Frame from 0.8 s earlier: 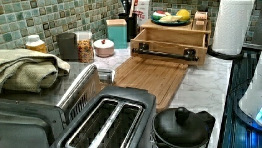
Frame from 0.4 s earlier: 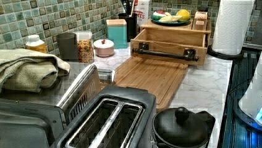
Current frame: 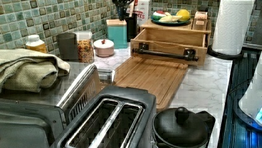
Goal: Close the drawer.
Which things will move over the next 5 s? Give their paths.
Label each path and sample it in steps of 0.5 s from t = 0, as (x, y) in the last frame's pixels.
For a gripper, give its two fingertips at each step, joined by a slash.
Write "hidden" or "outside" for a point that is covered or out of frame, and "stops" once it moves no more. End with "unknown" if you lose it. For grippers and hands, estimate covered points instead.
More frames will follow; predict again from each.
wooden drawer with black handle: (170, 46) (170, 46) (170, 46) (170, 46) (170, 46) (171, 45) (172, 43) (174, 40) (175, 37) stops
black robot gripper: (121, 20)/(122, 19) (132, 41)/(133, 39) (140, 55)/(141, 53) (150, 64)/(151, 61) (155, 64)/(156, 62) (160, 63)/(161, 60) (164, 60)/(165, 58) (166, 55)/(167, 53) (168, 50)/(168, 48) (168, 48)/(169, 46) (168, 48)/(169, 46)

